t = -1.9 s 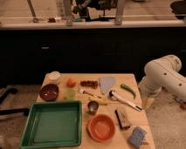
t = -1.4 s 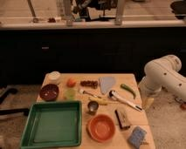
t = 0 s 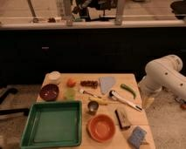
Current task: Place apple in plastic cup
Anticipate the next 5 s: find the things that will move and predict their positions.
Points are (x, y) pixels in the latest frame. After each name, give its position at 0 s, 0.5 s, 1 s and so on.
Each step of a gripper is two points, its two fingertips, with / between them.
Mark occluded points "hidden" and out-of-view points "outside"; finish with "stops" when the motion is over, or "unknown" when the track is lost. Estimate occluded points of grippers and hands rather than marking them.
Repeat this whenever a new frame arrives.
robot's right gripper: (144, 107)/(138, 86) (137, 98)/(126, 79) (130, 96)/(115, 80) (129, 96)/(114, 80) (125, 94)/(110, 79) (112, 89)/(96, 76) (104, 85)/(88, 75) (97, 84)/(81, 75) (92, 83)/(76, 75) (92, 84)/(76, 75) (91, 83)/(75, 75)

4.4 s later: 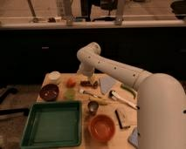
robot's right gripper: (92, 84)/(76, 75) (92, 83)/(76, 75) (86, 81)/(70, 74) (81, 83)/(66, 77) (78, 84)/(63, 78) (77, 85)/(62, 79) (78, 85)/(64, 79) (79, 85)/(65, 80) (77, 85)/(67, 81) (73, 83)/(71, 82) (73, 81)/(72, 81)

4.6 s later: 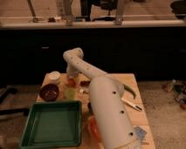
red apple: (71, 82) (71, 81) (70, 79) (70, 79) (70, 79) (71, 81) (72, 84) (71, 86) (70, 88) stops
robot's right gripper: (73, 82)/(72, 82) (72, 80)/(71, 80) (71, 80)/(70, 80) (71, 79)/(70, 79) (71, 79)/(70, 79) (72, 81)/(71, 80) (73, 84)/(72, 83) (73, 87)/(72, 87) (71, 89)/(70, 88) (70, 90)/(69, 89) (72, 91)/(67, 89)

